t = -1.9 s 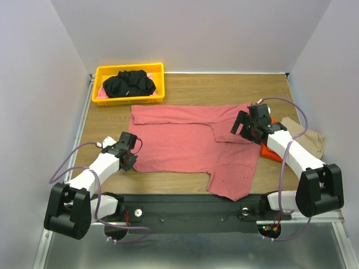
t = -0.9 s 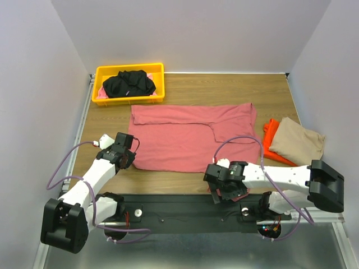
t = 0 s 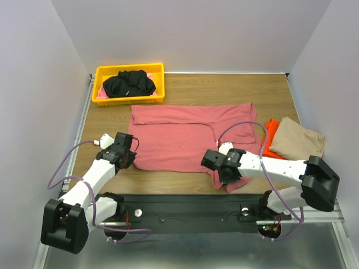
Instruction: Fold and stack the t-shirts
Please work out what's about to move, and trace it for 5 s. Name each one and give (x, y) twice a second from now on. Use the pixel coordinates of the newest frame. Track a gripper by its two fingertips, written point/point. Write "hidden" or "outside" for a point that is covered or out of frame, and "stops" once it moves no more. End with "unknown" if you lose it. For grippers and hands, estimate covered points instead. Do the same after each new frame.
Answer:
salmon-pink t-shirt: (199, 142) (195, 135) (194, 130) (194, 128) (192, 130) (191, 132) (193, 130) (194, 129) stops
robot's left gripper: (131, 159)/(131, 159) (132, 145)/(132, 145) (135, 134)/(135, 134) (132, 127)/(132, 127) (133, 141)/(133, 141) (132, 154)/(132, 154) (134, 139)/(134, 139) (134, 131)/(134, 131) (134, 128)/(134, 128) (128, 129)/(137, 115) (128, 124)/(138, 109)
robot's right gripper: (229, 179)/(229, 179) (230, 152)/(230, 152) (230, 132)/(230, 132) (236, 127)/(236, 127) (241, 139)/(241, 139) (239, 156)/(239, 156) (235, 136)/(235, 136) (234, 128)/(234, 128) (234, 126)/(234, 126) (227, 120)/(237, 119) (230, 124)/(246, 125)

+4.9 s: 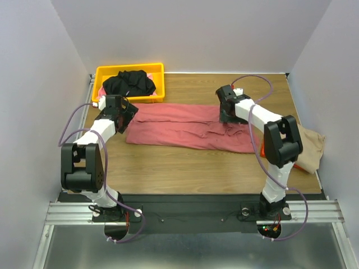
robot's left gripper: (127, 125)/(137, 110) (147, 133)/(159, 122) (145, 132)/(158, 122) (144, 132)/(157, 121) (143, 134)/(155, 123) (138, 134)/(151, 123) (131, 142)/(145, 130) (131, 142)/(145, 131) (132, 142)/(146, 131) (140, 127)/(154, 117) (147, 137)/(160, 128)
robot's right gripper: (229, 122)/(245, 123) (228, 132)/(240, 133) (233, 131)/(234, 131) (234, 114)/(238, 114) (223, 119)/(241, 122) (216, 130)/(226, 132) (219, 126)/(221, 127) (212, 119)/(219, 120) (201, 112)/(215, 115) (216, 121)/(232, 126) (221, 119)/(237, 125)

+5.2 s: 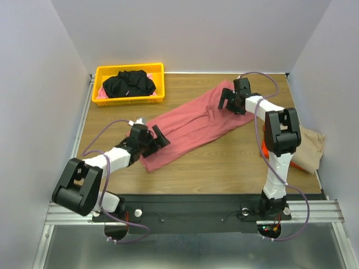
salmon-pink t-shirt: (195, 126) (195, 125) (195, 125) (195, 125) (195, 125) (195, 125) (195, 124) (198, 116) (200, 111) stops
robot's left gripper: (156, 151)/(169, 143) (186, 170)/(200, 165) (158, 150)/(173, 140) (138, 163)/(148, 156) (143, 165)/(152, 158) (151, 164)/(151, 164) (150, 155)/(150, 155) (166, 118)/(166, 118) (179, 101)/(179, 101) (178, 99)/(187, 95) (166, 114)/(180, 108)
robot's right gripper: (219, 108)/(235, 112) (206, 90)/(219, 92) (200, 102)/(215, 101) (180, 181)/(194, 170) (183, 184)/(197, 173) (190, 179)/(192, 177) (191, 176)/(191, 176) (204, 139)/(204, 139) (215, 125)/(215, 125) (211, 121)/(224, 120) (206, 130)/(225, 127)

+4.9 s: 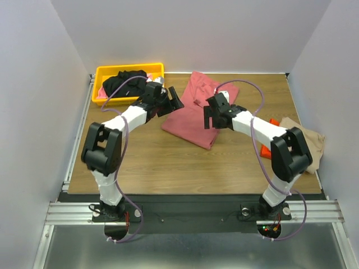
salmon-pink t-shirt: (200, 110) (200, 110) (203, 108) (194, 124) (194, 128) (197, 118) (201, 115) (201, 113) (199, 113) (206, 117) (231, 125)
robot's left gripper: (170, 111)/(183, 105) (162, 129)/(172, 124) (169, 125)/(169, 125) (158, 154)/(158, 154) (158, 130)/(158, 130) (177, 95)/(177, 95) (188, 90)/(196, 87) (176, 95)/(192, 90) (157, 135)/(172, 128) (143, 136)/(158, 127) (142, 139)/(157, 131)
robot's right gripper: (210, 125)/(228, 124) (196, 147)/(211, 142) (204, 147)/(206, 146) (193, 174)/(193, 174) (195, 158)/(195, 158) (219, 123)/(219, 123) (223, 114)/(236, 116) (221, 118)/(238, 123) (218, 121)/(228, 127) (222, 123)/(222, 123) (257, 126)/(257, 126)

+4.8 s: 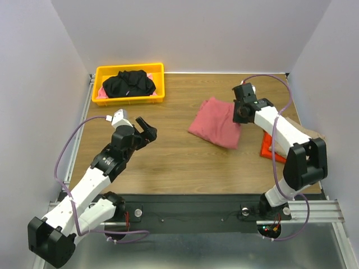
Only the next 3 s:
salmon-pink t-shirt: (217, 123) (253, 127) (278, 127) (290, 130) (295, 135) (298, 138) (300, 140)
robot's left gripper: (140, 137)/(156, 129) (142, 140)/(158, 132) (142, 141)/(158, 133) (143, 142)/(159, 134) (143, 143)/(159, 135) (137, 141)/(153, 132) (131, 137)/(146, 127)
robot's right gripper: (240, 121)/(240, 121) (280, 121)/(280, 121) (303, 110)/(303, 110) (322, 114)/(322, 114) (307, 121)/(330, 125) (250, 120)/(268, 124) (245, 123)/(261, 129)

